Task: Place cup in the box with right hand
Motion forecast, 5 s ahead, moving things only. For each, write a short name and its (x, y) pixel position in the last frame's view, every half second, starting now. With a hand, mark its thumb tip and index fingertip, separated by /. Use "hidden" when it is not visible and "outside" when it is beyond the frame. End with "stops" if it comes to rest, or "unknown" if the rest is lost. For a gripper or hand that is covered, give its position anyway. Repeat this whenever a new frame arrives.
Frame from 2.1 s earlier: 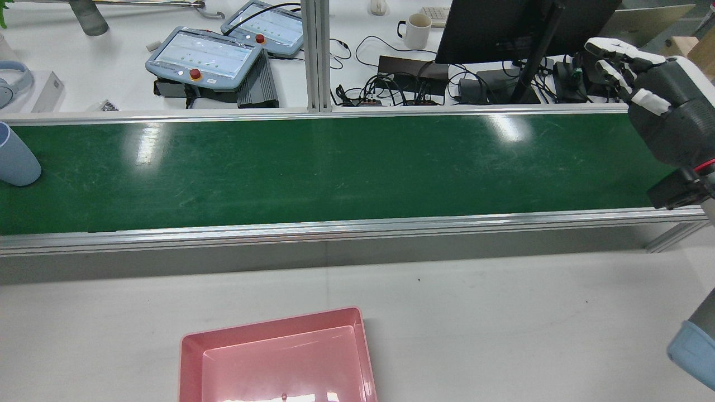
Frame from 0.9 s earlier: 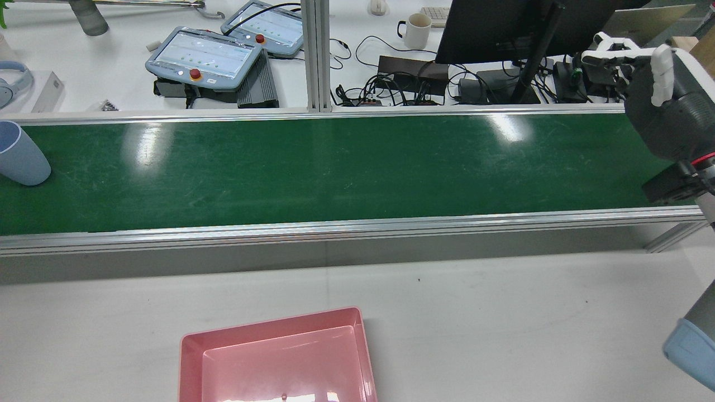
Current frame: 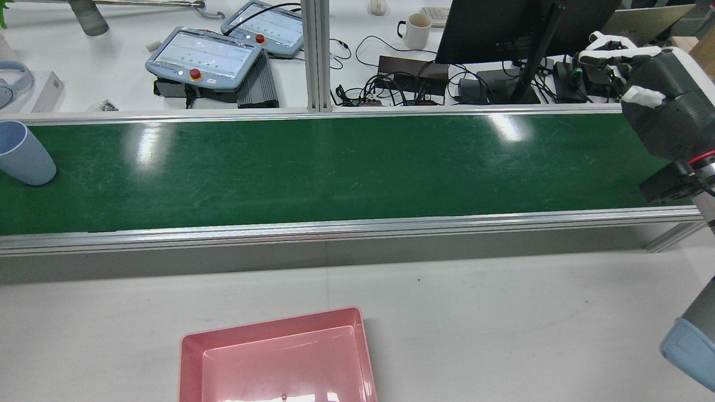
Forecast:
light blue plastic cup: (17, 153) (20, 153) (23, 153) (26, 153) (29, 153) (32, 152) (35, 152) (38, 152) (41, 152) (44, 152) (47, 152)
right robot hand: (622, 99)/(579, 56) (616, 106)/(576, 41) (622, 98)/(584, 27) (620, 102)/(581, 32) (621, 101)/(580, 34) (622, 98)/(585, 27) (624, 96)/(589, 20) (624, 95)/(590, 17) (620, 102)/(585, 26) (617, 106)/(579, 37) (617, 106)/(577, 41)

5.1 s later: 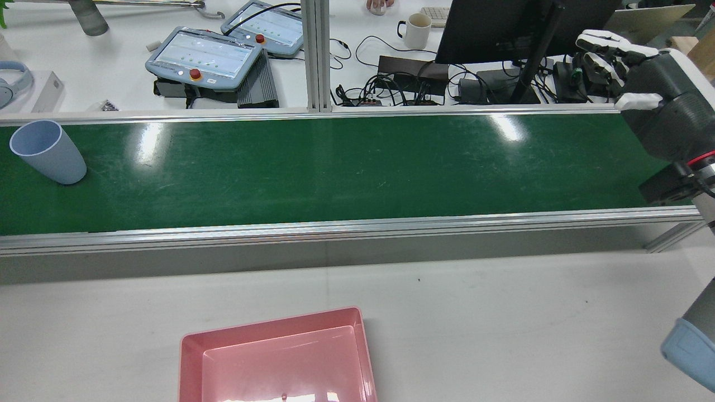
light blue plastic cup: (48, 152) (51, 152) (55, 152) (59, 151) (62, 151) (66, 151) (70, 151) (73, 151) (76, 151) (80, 151) (83, 151)
right robot hand: (617, 106)/(577, 41) (619, 103)/(583, 25) (619, 103)/(587, 22) (617, 104)/(583, 29) (616, 105)/(581, 33) (615, 106)/(582, 29) (614, 106)/(583, 26) (614, 106)/(583, 27) (614, 106)/(580, 32) stops

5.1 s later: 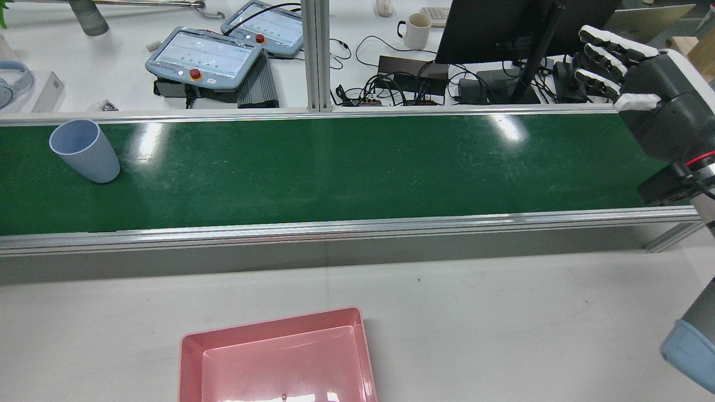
light blue plastic cup: (84, 151) (88, 151) (91, 150) (95, 150) (98, 150) (101, 150) (105, 150) (108, 150) (112, 150) (115, 150) (119, 150)
right robot hand: (614, 106)/(580, 32) (614, 106)/(582, 27) (614, 106)/(582, 29) (614, 106)/(578, 39) (614, 107)/(574, 50) (613, 108)/(573, 59) (612, 108)/(572, 66) (611, 108)/(571, 62) (611, 108)/(570, 53) (611, 108)/(570, 48) (612, 108)/(571, 44)

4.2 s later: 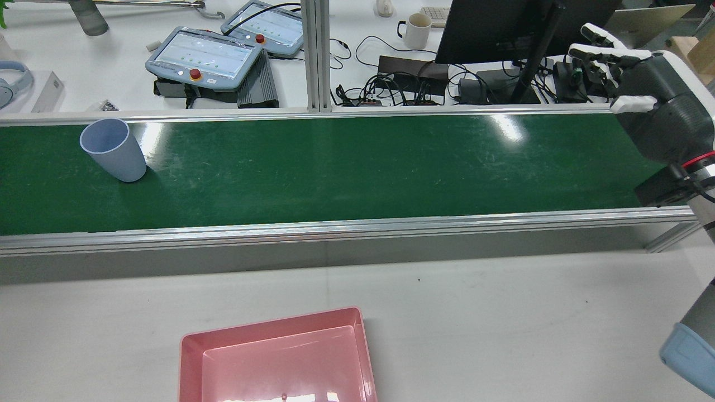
light blue plastic cup: (113, 150) (116, 150) (120, 150) (124, 150) (127, 149) (131, 148) (135, 148) (139, 148) (142, 148) (145, 148) (149, 148)

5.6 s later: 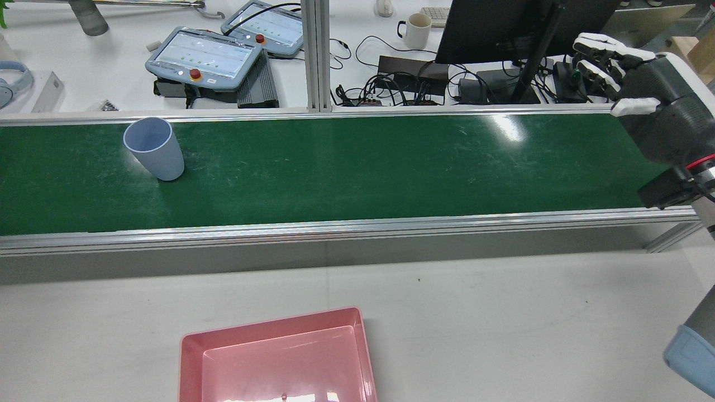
light blue plastic cup: (154, 148) (158, 148) (161, 147) (164, 147) (168, 147) (171, 147) (174, 147) (178, 147) (182, 147) (185, 147) (188, 147)
right robot hand: (611, 112)/(574, 46) (612, 113)/(574, 46) (611, 113)/(574, 46) (610, 113)/(572, 48) (610, 113)/(573, 48) (610, 113)/(573, 48) (608, 114)/(571, 50) (607, 116)/(571, 51) (607, 117)/(571, 53) (607, 118)/(571, 56) (608, 123)/(572, 63)

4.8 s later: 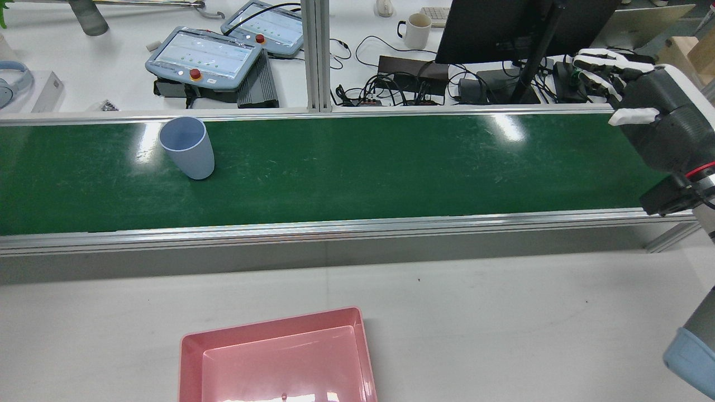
light blue plastic cup: (187, 147) (190, 147) (193, 147) (197, 147) (200, 147) (203, 146) (206, 146) (210, 146) (213, 146) (215, 146) (219, 146)
right robot hand: (610, 122)/(573, 61) (606, 124)/(570, 66) (605, 124)/(569, 65) (605, 123)/(570, 63) (607, 118)/(573, 58) (604, 118)/(569, 57) (598, 122)/(559, 62) (588, 131)/(548, 72) (583, 133)/(543, 74) (573, 136)/(532, 77) (567, 136)/(527, 79)

